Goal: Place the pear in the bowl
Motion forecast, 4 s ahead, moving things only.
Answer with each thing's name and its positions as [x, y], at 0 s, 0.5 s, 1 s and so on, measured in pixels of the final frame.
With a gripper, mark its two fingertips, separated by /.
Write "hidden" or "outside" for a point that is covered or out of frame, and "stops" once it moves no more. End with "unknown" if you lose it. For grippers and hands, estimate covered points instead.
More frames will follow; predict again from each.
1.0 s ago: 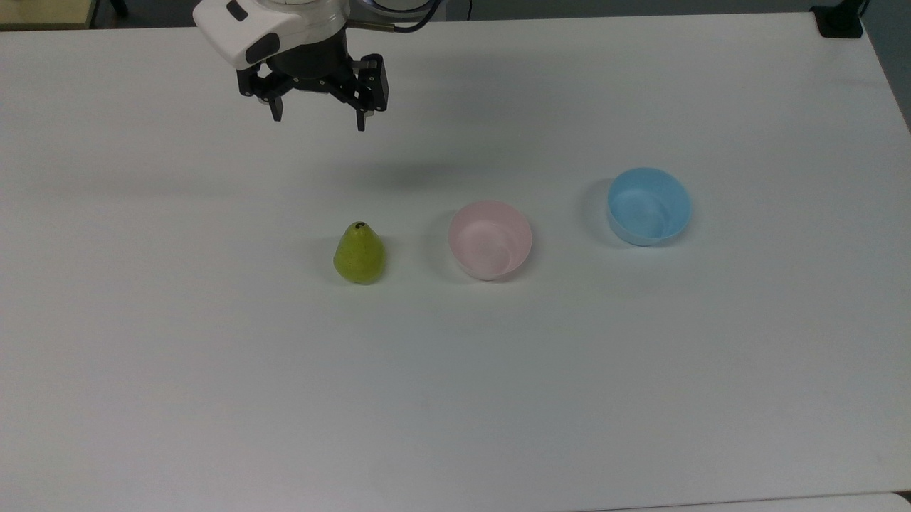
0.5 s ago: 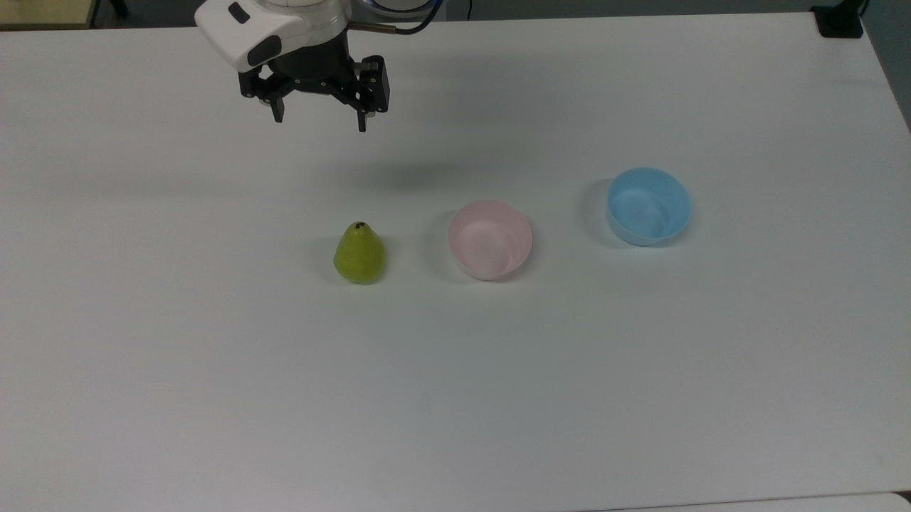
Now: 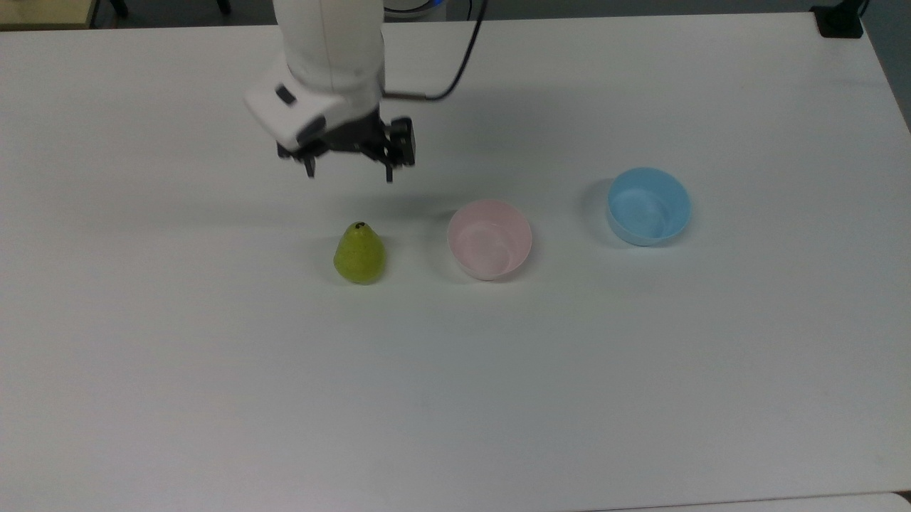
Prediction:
green pear: [360, 255] [360, 255] [360, 255] [359, 256] [376, 242] [426, 229] [494, 229] [492, 245] [491, 246]
gripper: [314, 170]/[386, 174] [322, 234]/[387, 237] [332, 253]/[394, 254] [340, 256]/[381, 257] [341, 241]/[386, 243] [419, 224]/[464, 222] [479, 228]/[521, 222] [472, 240]/[521, 233] [452, 223]/[518, 218]

